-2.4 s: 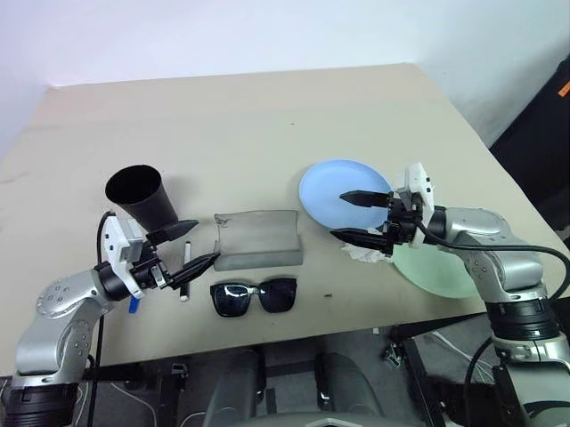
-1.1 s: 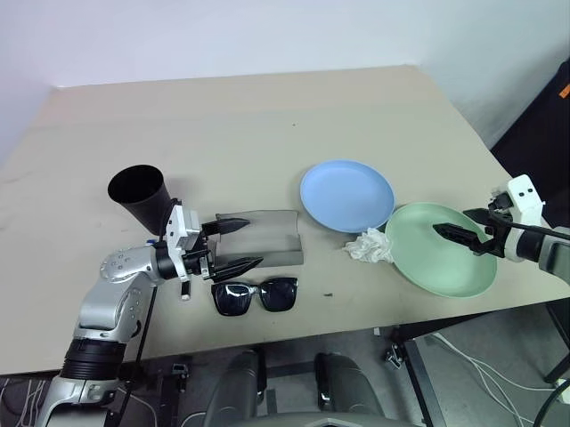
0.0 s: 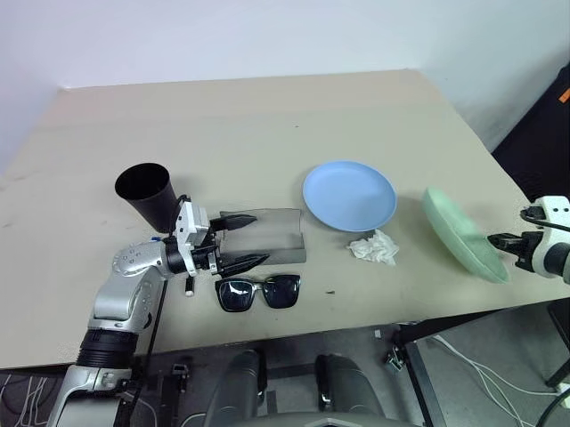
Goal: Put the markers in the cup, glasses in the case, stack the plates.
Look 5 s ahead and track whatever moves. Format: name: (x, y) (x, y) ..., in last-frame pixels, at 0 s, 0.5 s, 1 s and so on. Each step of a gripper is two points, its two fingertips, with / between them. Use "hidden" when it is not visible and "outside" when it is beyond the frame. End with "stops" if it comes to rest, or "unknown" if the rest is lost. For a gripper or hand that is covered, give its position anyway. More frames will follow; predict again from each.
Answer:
green plate: (465, 236) (442, 243) (442, 247) (443, 252) (429, 194) (378, 166) (354, 185) (347, 193) stops
crumpled white tissue: (374, 247) (371, 248) (370, 249) (369, 249) (369, 249) (372, 248) (372, 248) (371, 248) (370, 248) (365, 231) (357, 203)
left gripper: (258, 218)/(271, 255) (258, 217)/(271, 253) (259, 216)/(271, 252) (259, 215)/(272, 252) (255, 213)/(269, 249) (243, 207)/(259, 242) (236, 204)/(254, 238) (234, 204)/(252, 238) (234, 207)/(251, 241) (233, 205)/(251, 239) (232, 201)/(251, 235)
right gripper: (491, 241)/(487, 237) (492, 244)/(489, 240) (488, 244)/(485, 240) (486, 243)/(483, 238) (476, 181)/(473, 177) (420, 150)/(418, 147) (387, 168)/(384, 164) (387, 183)/(374, 203) (377, 228)/(362, 257) (370, 222)/(354, 248) (359, 197)/(349, 211)

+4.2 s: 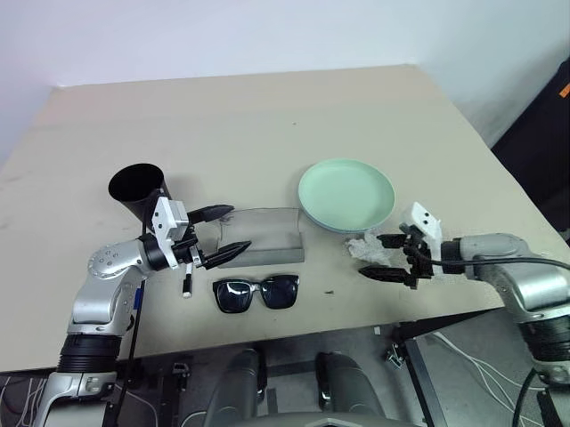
green plate: (346, 194) (346, 194) (346, 194) (346, 194) (343, 194) (343, 194) (342, 193) (336, 192) (330, 189) (323, 185) (316, 185)
crumpled white tissue: (370, 248) (361, 220) (353, 191) (337, 200) (333, 199) hidden hidden (325, 197) (319, 194) (313, 191) (308, 191)
black sunglasses: (256, 294) (256, 294) (256, 294) (255, 294) (253, 294) (253, 294) (251, 295) (247, 296) (246, 289) (241, 258) (219, 215)
grey glasses case: (260, 238) (260, 238) (260, 238) (260, 238) (257, 238) (257, 238) (254, 239) (249, 239) (244, 235) (237, 231) (234, 234)
blue-capped marker: (143, 274) (143, 274) (143, 274) (143, 274) (140, 276) (141, 276) (139, 277) (134, 280) (129, 277) (124, 274) (119, 278)
black-capped marker: (189, 269) (189, 269) (189, 269) (188, 269) (185, 270) (186, 270) (184, 271) (178, 273) (174, 271) (169, 267) (166, 270)
left gripper: (234, 207)/(251, 242) (233, 203)/(251, 238) (231, 199)/(250, 233) (220, 211)/(241, 245) (198, 225)/(221, 260) (177, 233)/(204, 265) (183, 238)/(209, 268) (188, 241)/(214, 271) (186, 241)/(213, 271) (169, 245)/(198, 274) (131, 256)/(166, 282)
right gripper: (376, 238)/(358, 270) (365, 212)/(352, 233) (355, 186)/(346, 196) (348, 174)/(336, 191) (307, 187)/(303, 215) (251, 249)/(262, 284) (255, 275)/(266, 308) (246, 285)/(254, 309) (245, 280)/(246, 289) (240, 250)/(240, 258) (220, 208)/(219, 215)

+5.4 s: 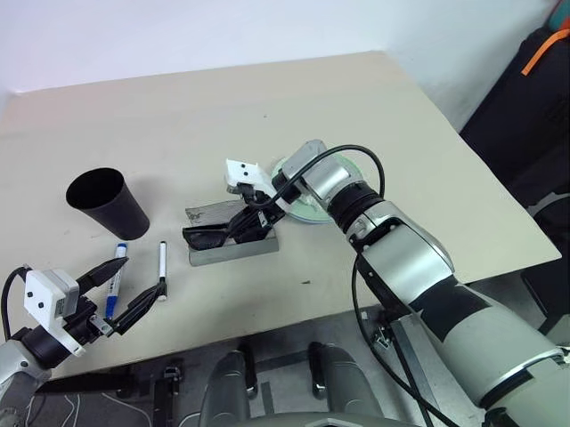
green plate: (316, 185) (316, 185) (316, 185) (315, 185) (313, 184) (313, 184) (313, 184) (310, 186) (301, 184) stops
crumpled white tissue: (306, 192) (306, 192) (305, 192) (305, 192) hidden (301, 189) (301, 189) (298, 190) (290, 189) stops
grey glasses case: (231, 233) (230, 234) (230, 234) (229, 236) (228, 243) (228, 245) (227, 244) (225, 242) (218, 243) stops
blue-capped marker: (116, 280) (115, 279) (115, 279) (114, 279) (112, 279) (112, 278) (110, 278) (110, 275) (101, 281) stops
black-capped marker: (162, 271) (161, 271) (161, 271) (160, 271) (159, 271) (158, 270) (157, 270) (155, 267) (147, 271) stops
left gripper: (128, 258)/(165, 283) (133, 251)/(168, 277) (132, 249)/(167, 273) (130, 248)/(164, 272) (126, 253)/(161, 277) (124, 248)/(159, 273) (108, 249)/(146, 270) (79, 263)/(122, 270) (63, 267)/(109, 268) (77, 262)/(118, 262) (96, 264)/(109, 263)
right gripper: (227, 227)/(226, 235) (223, 219)/(226, 246) (218, 182)/(218, 201) (226, 183)/(228, 186) (224, 211)/(227, 214) (222, 236)/(224, 239) (232, 238)/(232, 243) (232, 229)/(232, 239) (237, 200)/(239, 231) (248, 190)/(245, 219) (255, 181)/(249, 210)

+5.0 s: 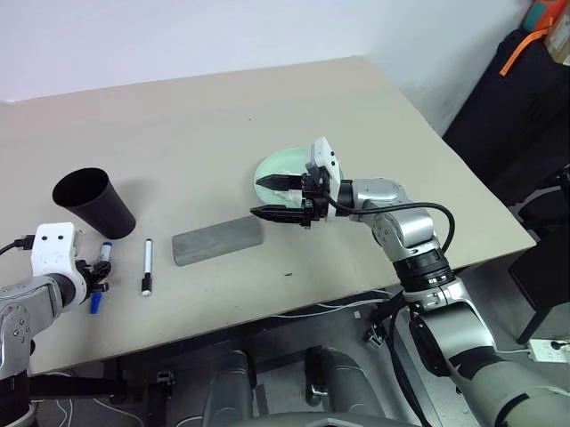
blue-capped marker: (101, 278) (65, 271) (1, 213) (13, 133) (68, 154) (81, 195) (87, 203) (91, 204) (91, 204) (91, 206) (85, 212)
left gripper: (96, 264)/(109, 263) (75, 269)/(85, 269) outside (2, 109)/(10, 107) (61, 147)/(72, 145) (54, 154)/(91, 157) (33, 159)/(86, 159) (24, 197)/(83, 193) (72, 249)/(123, 244) (128, 269)/(164, 266) (144, 271)/(155, 271)
right gripper: (255, 181)/(249, 210) (263, 177)/(258, 206) (266, 177)/(261, 215) (262, 184)/(257, 223) (272, 182)/(264, 219) (275, 179)/(266, 217) (272, 176)/(263, 213) (266, 171)/(259, 209) (269, 170)/(263, 208) (277, 168)/(268, 205) (279, 167)/(269, 204)

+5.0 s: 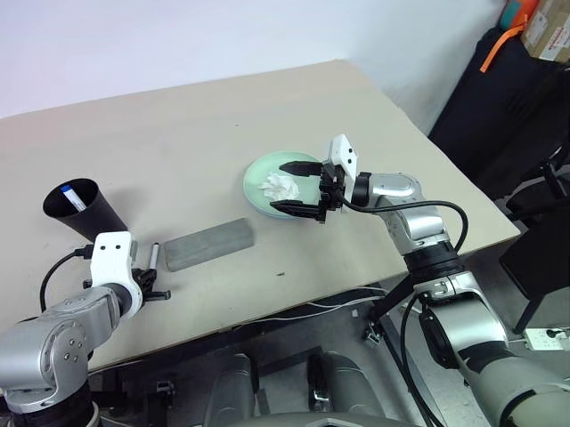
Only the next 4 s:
green plate: (288, 184) (285, 183) (288, 181) (301, 183) (307, 185) (313, 186) (309, 185) stops
crumpled white tissue: (279, 188) (276, 187) (280, 185) (292, 187) (298, 188) stops
grey glasses case: (208, 245) (206, 245) (208, 244) (219, 242) (225, 243) stops
blue-capped marker: (85, 212) (78, 211) hidden (98, 204) (104, 205) (110, 206) stops
black-capped marker: (151, 270) (127, 237) (94, 141) (75, 132) (71, 141) (67, 151) (85, 165) hidden (118, 211)
left gripper: (144, 271)/(155, 271) (122, 239)/(133, 238) (91, 151)/(103, 150) (72, 143)/(85, 142) (68, 151)/(80, 149) (63, 158)/(75, 156) (80, 171)/(92, 169) (74, 170)/(105, 170) (33, 159)/(88, 160)
right gripper: (279, 167)/(269, 204) (279, 164)/(269, 201) (270, 157)/(262, 194) (269, 152)/(262, 189) (274, 151)/(265, 187) (279, 149)/(268, 185) stops

